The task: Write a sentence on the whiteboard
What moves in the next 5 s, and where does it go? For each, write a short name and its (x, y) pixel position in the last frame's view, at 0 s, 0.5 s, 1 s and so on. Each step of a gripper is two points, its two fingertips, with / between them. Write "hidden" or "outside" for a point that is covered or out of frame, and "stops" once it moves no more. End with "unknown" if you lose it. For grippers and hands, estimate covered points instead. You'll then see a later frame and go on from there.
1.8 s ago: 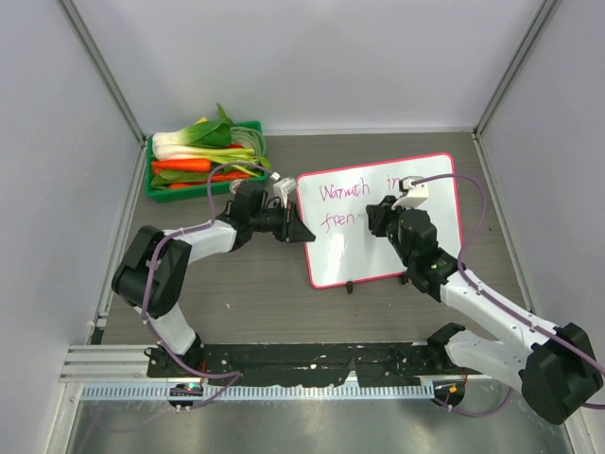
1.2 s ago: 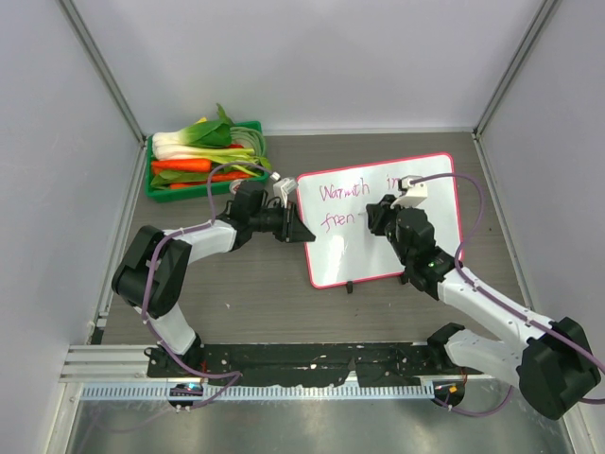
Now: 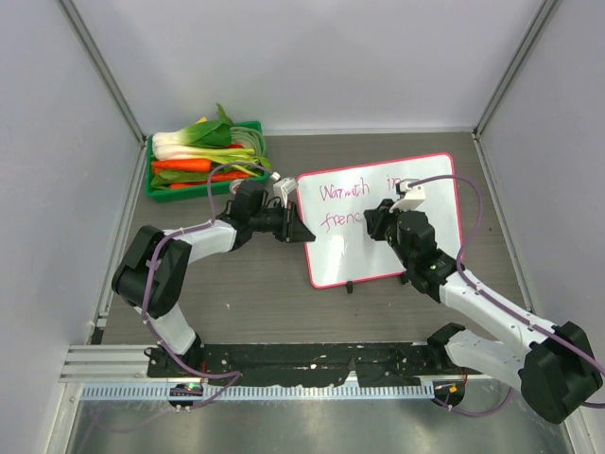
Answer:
white marker with magenta cap: (384, 217) (385, 217) (387, 212) (385, 203) (386, 204) (387, 208) (388, 212) (388, 215) (390, 211) (392, 208) (393, 207)
robot's right gripper: (367, 211)/(372, 211) (369, 212)/(373, 212) (370, 207)/(374, 207) (369, 197)/(374, 198) (370, 199)/(375, 200) (371, 205)/(376, 205) (371, 208)/(375, 208) (372, 211)/(376, 211) (377, 204)/(381, 204) stops

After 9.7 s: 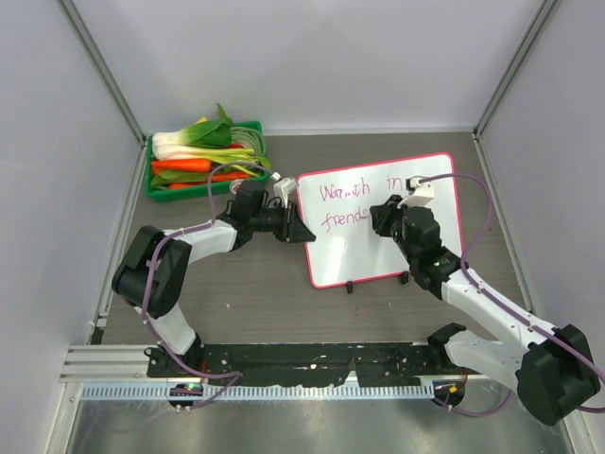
white marker with magenta cap: (389, 213) (394, 204) (396, 201) (397, 204) (397, 208) (398, 213) (399, 208) (401, 207) stops
robot's right gripper: (373, 208)/(378, 208) (380, 196)/(384, 197) (381, 196)/(386, 197) (381, 197)/(386, 198) (382, 207)/(386, 208) (382, 208)/(386, 208) (383, 201)/(387, 202) (385, 201)/(390, 202) (387, 206)/(391, 207) (389, 204)/(394, 204) (389, 201)/(393, 202)

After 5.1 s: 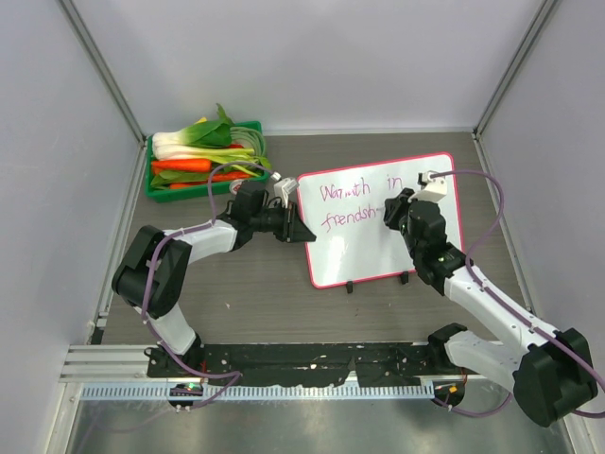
white marker with magenta cap: (404, 205) (405, 207) (406, 214) (406, 205) (403, 200) (407, 198) (409, 202) (408, 204) (410, 209) (409, 219) (410, 219)
robot's right gripper: (389, 201)/(393, 202) (390, 203)/(394, 204) (392, 210)/(396, 211) (391, 199)/(395, 200) (387, 196)/(391, 197) (391, 193)/(395, 194) (394, 197)/(399, 199) (394, 199)/(398, 200) (395, 205)/(399, 206) (394, 216)/(399, 217) (394, 217)/(398, 219)

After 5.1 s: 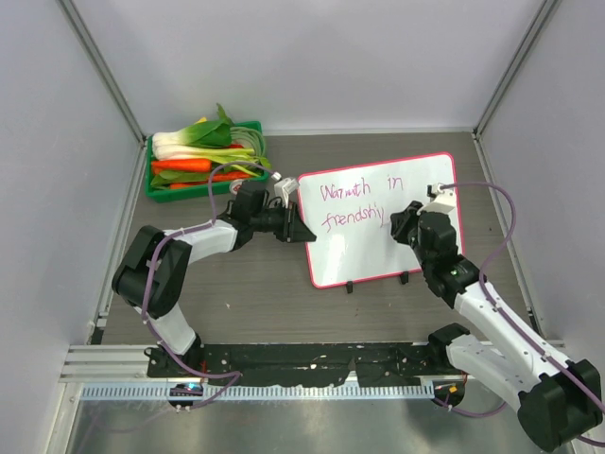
white marker with magenta cap: (410, 219) (408, 205) (410, 201) (415, 202) (412, 207) (412, 208) (417, 211) (416, 216) (417, 217) (416, 216) (410, 230)
robot's right gripper: (394, 216)/(399, 217) (393, 202)/(398, 203) (395, 197)/(400, 198) (400, 198)/(404, 199) (400, 207)/(404, 209) (393, 203)/(397, 204) (402, 205)/(407, 207) (402, 213)/(407, 215) (403, 214)/(407, 215) (402, 211)/(406, 212) (396, 225)/(401, 226)

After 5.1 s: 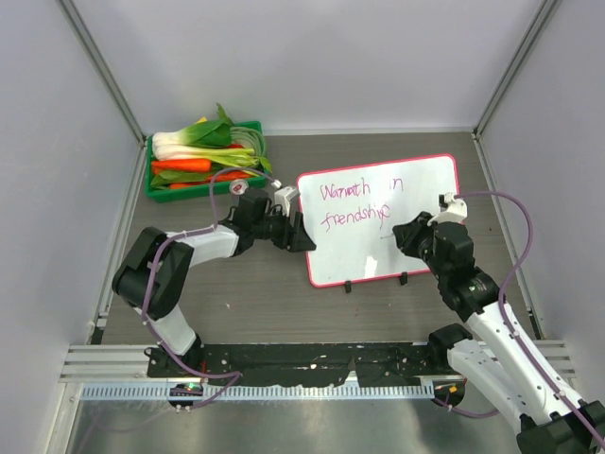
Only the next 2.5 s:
white marker with magenta cap: (409, 232) (400, 266) (389, 296) stops
robot's left gripper: (303, 240)/(315, 246) (289, 239)/(308, 247) (286, 225)/(307, 230) (295, 223)/(312, 226) (299, 223)/(314, 226) (264, 208)/(291, 209)
robot's right gripper: (396, 228)/(400, 229) (386, 261)/(389, 263) (374, 296)/(386, 304) (372, 286)/(393, 298) (372, 279)/(393, 290) (373, 249)/(397, 258)

